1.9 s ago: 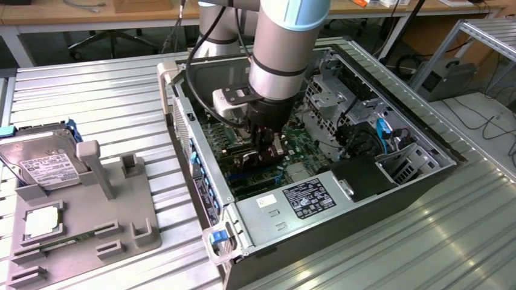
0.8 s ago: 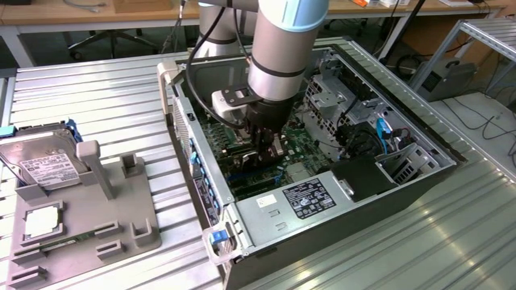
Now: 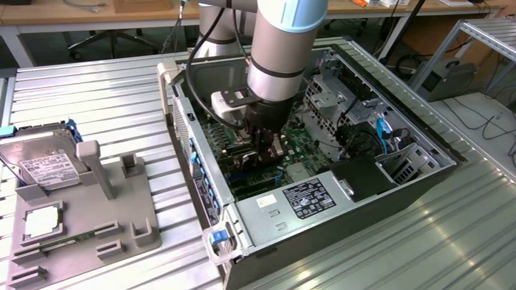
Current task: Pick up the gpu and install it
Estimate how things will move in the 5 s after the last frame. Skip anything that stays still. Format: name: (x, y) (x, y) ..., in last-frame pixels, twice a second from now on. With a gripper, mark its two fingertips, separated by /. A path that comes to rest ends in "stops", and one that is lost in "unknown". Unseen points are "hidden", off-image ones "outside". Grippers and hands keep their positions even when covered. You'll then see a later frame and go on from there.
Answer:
gripper: (254, 155)/(257, 162) (253, 155)/(257, 162) (253, 155)/(257, 162) (253, 156)/(257, 162) (253, 156)/(257, 162) (252, 156)/(256, 163) (252, 156)/(256, 163) (252, 155)/(256, 163) (251, 152)/(257, 164) (252, 146)/(259, 158) (253, 141)/(260, 153)

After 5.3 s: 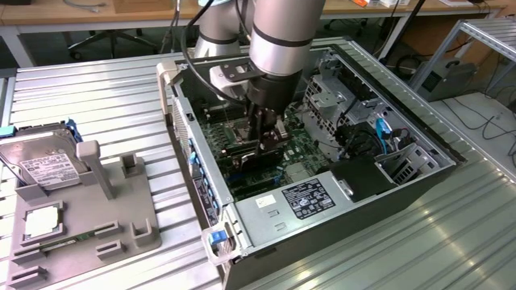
gripper: (254, 138)/(261, 151) (255, 135)/(262, 147) (255, 131)/(263, 144) (255, 131)/(263, 144) (255, 131)/(263, 144) (256, 133)/(262, 143) (259, 138)/(259, 138) (258, 140)/(258, 140) (257, 143)/(258, 143) (256, 143)/(256, 143) (253, 143)/(253, 143)

